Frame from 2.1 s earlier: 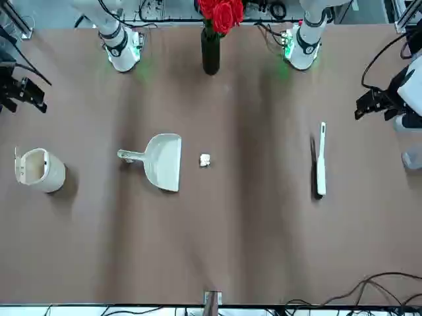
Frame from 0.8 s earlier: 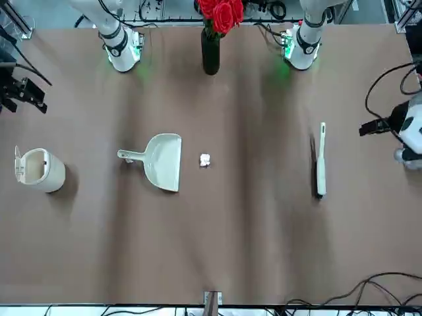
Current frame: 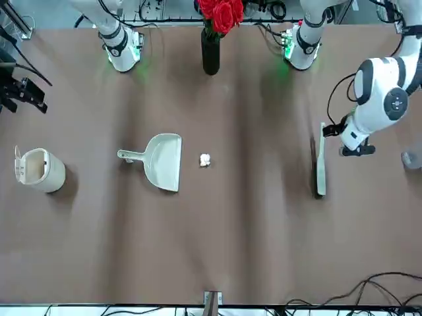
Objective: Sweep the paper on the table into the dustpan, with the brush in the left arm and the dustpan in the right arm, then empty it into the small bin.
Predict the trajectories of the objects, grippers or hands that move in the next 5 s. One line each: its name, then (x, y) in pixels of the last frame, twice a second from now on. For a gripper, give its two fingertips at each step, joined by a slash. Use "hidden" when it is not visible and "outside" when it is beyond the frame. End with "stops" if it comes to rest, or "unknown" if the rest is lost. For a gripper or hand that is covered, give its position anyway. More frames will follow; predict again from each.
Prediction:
white hand brush with black bristles: (320, 165) (320, 165) (320, 165) (320, 165) (321, 165) (326, 166) (332, 168) (340, 170) stops
left gripper: (45, 112)/(43, 99) (45, 113)/(44, 100) (45, 113)/(44, 100) (45, 113)/(44, 100) (62, 112)/(61, 99) (104, 113)/(105, 101) (109, 141)/(113, 133) (120, 154)/(123, 144) (124, 168)/(126, 156) (126, 171)/(127, 159) (126, 167)/(127, 160)
right gripper: (324, 136)/(324, 129) (318, 137)/(318, 130) (315, 139)/(316, 132) (316, 140)/(316, 132) (317, 139)/(317, 133) (319, 139)/(320, 133) (325, 139)/(326, 133) (332, 138)/(333, 132) stops

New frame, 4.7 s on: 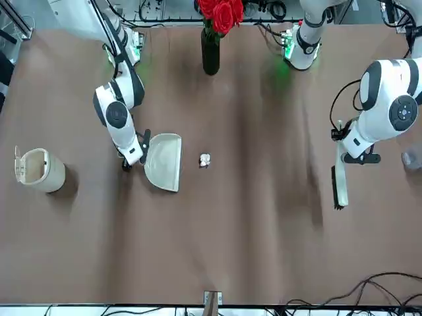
white hand brush with black bristles: (340, 171) (339, 171) (311, 164) (283, 157) (254, 149) (232, 141) (220, 139) (213, 139) (208, 141) (202, 143) (227, 157)
pale green dustpan: (159, 161) (158, 163) (163, 162) (168, 160) (174, 160) (178, 160) stops
crumpled white paper: (205, 160) (205, 160) (205, 160) (205, 160) (205, 160) (205, 160) (206, 160) (203, 159) (197, 157) (191, 155) (189, 157)
left gripper: (127, 169)/(127, 159) (126, 166)/(127, 161) (133, 163)/(133, 158) (139, 161)/(140, 156) (146, 161)/(147, 155) (152, 164)/(152, 158) (154, 165)/(155, 160) (154, 165)/(155, 160) (154, 165)/(154, 160) (153, 165)/(154, 160) (152, 169)/(153, 164)
right gripper: (332, 138)/(332, 132) (331, 138)/(332, 132) (305, 134)/(306, 128) (280, 130)/(281, 125) (253, 125)/(254, 120) (231, 119)/(233, 113) (221, 116)/(222, 111) (213, 116)/(215, 110) (208, 117)/(209, 112) (202, 118)/(204, 113) (224, 131)/(226, 126)

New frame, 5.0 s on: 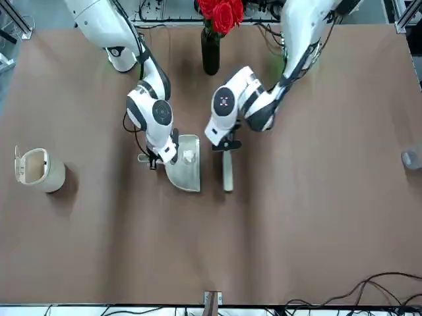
white hand brush with black bristles: (227, 157) (285, 174) (331, 186) (329, 183) (327, 179) (324, 176) (323, 176) (322, 176) (321, 176) (318, 176) (316, 176)
pale green dustpan: (179, 162) (171, 163) (159, 166) (128, 179) (97, 191) (67, 202) (50, 200) (51, 192) (53, 180) (56, 168) (51, 167)
crumpled white paper: (189, 157) (182, 156) (171, 159) (142, 172) (112, 186) (84, 200) (67, 207) (60, 202) (56, 191) (53, 177) (48, 169)
left gripper: (152, 169)/(153, 164) (141, 174)/(142, 168) (128, 176)/(128, 170) (108, 168)/(106, 164) (89, 160)/(84, 158) (73, 155)/(67, 153) (74, 156)/(70, 151) (76, 154)/(72, 149) (78, 147)/(73, 142) (77, 138)/(71, 133) (73, 137)/(68, 131)
right gripper: (224, 131)/(226, 126) (278, 144)/(279, 139) (322, 154)/(322, 148) (321, 152)/(322, 146) (320, 149)/(321, 143) (318, 147)/(319, 142) (318, 147)/(318, 141) (317, 147)/(318, 141) (316, 147)/(317, 141) (314, 147)/(315, 142) (313, 149)/(313, 142)

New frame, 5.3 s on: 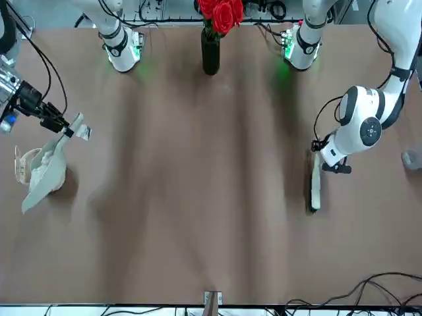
pale green dustpan: (49, 166) (45, 161) (42, 158) (37, 165) (34, 167) (38, 169) (47, 175) (68, 183) (102, 184) (129, 175) (143, 168)
crumpled white paper: (47, 159) (44, 153) hidden hidden hidden hidden hidden (40, 175) stops
left gripper: (71, 136)/(67, 130) (64, 131)/(60, 125) (57, 130)/(54, 123) (48, 137)/(46, 131) (40, 140)/(38, 134) (45, 140)/(43, 134) (58, 142)/(54, 137) (80, 142)/(76, 137) (99, 140)/(93, 139) (108, 149)/(108, 144) (117, 160)/(119, 155)
right gripper: (312, 151)/(313, 142) (314, 153)/(314, 144) (334, 156)/(333, 147) (353, 150)/(352, 139) (356, 141)/(355, 128) (357, 130)/(356, 116) (351, 120)/(352, 105) (347, 117)/(347, 102) (348, 118)/(348, 103) (348, 118)/(349, 103) (347, 122)/(347, 107)

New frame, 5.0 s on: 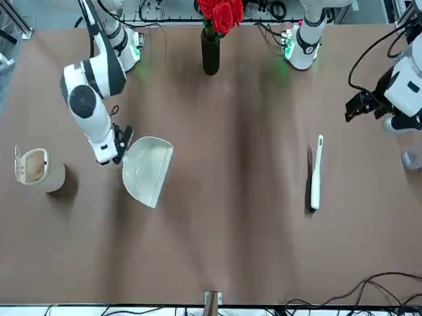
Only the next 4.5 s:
pale green dustpan: (143, 168) (154, 166) (160, 164) (162, 158) stops
left gripper: (117, 160)/(119, 155) (122, 170)/(123, 165) (130, 171)/(131, 165) (136, 167)/(136, 161) (136, 169)/(136, 158) (115, 171)/(115, 159) (95, 150)/(97, 137) (80, 131)/(81, 118) (63, 122)/(63, 108) (49, 115)/(48, 101)
right gripper: (347, 122)/(347, 107) (346, 121)/(346, 106) (344, 122)/(344, 108) (343, 124)/(343, 110) (350, 126)/(350, 113) (356, 127)/(357, 113) (362, 127)/(363, 113) (360, 126)/(362, 112) (357, 124)/(358, 109) (353, 122)/(355, 107)

